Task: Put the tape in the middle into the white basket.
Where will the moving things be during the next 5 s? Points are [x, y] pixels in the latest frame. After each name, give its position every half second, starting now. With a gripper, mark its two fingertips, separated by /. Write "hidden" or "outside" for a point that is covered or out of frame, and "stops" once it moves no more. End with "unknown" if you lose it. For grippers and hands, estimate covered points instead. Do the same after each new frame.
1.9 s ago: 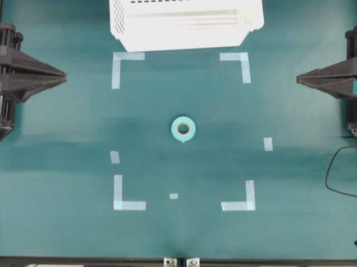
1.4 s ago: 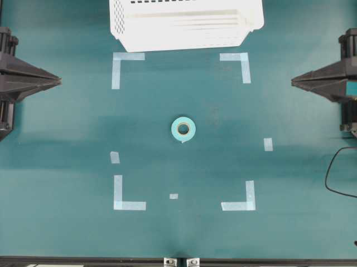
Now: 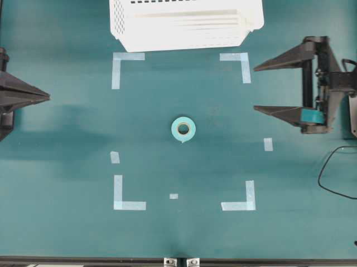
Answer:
robot's right gripper: [261, 112]/[259, 66] [235, 113]/[234, 68] [219, 114]/[219, 70] [212, 119]/[214, 80] [206, 129]/[207, 91] [200, 134]/[202, 97] [193, 140]/[195, 103] [188, 142]/[191, 106] [186, 144]/[189, 109] [184, 145]/[187, 111] [182, 145]/[185, 112]

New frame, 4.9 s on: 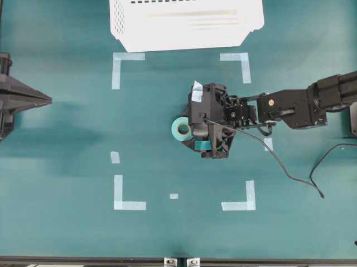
teal tape roll: [184, 129] [183, 128] [183, 126] [185, 121] [190, 114] [193, 89] [197, 50] [205, 15] [207, 4] [207, 6] [205, 22]
robot's right gripper: [182, 145]/[185, 112] [182, 142]/[184, 113] [182, 138]/[184, 115] [184, 134]/[186, 109] [189, 128]/[190, 101] [191, 115]/[194, 87] [192, 69]/[198, 42] [200, 25]/[211, 1] [202, 6]/outside [202, 3]/outside [199, 8]/outside

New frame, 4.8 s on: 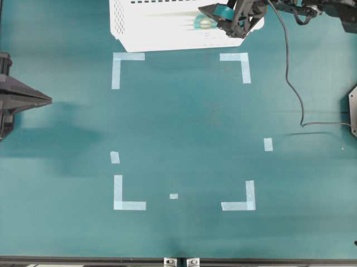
robot's right gripper: [199, 8]/outside [196, 17]/outside [203, 87]/[207, 46] [213, 119]/[212, 78] [224, 117]/[221, 75] [252, 116]/[250, 74] [293, 113]/[291, 70] [314, 110]/[313, 69] [310, 115]/[311, 77] [311, 116]/[311, 78] [311, 119]/[310, 82]

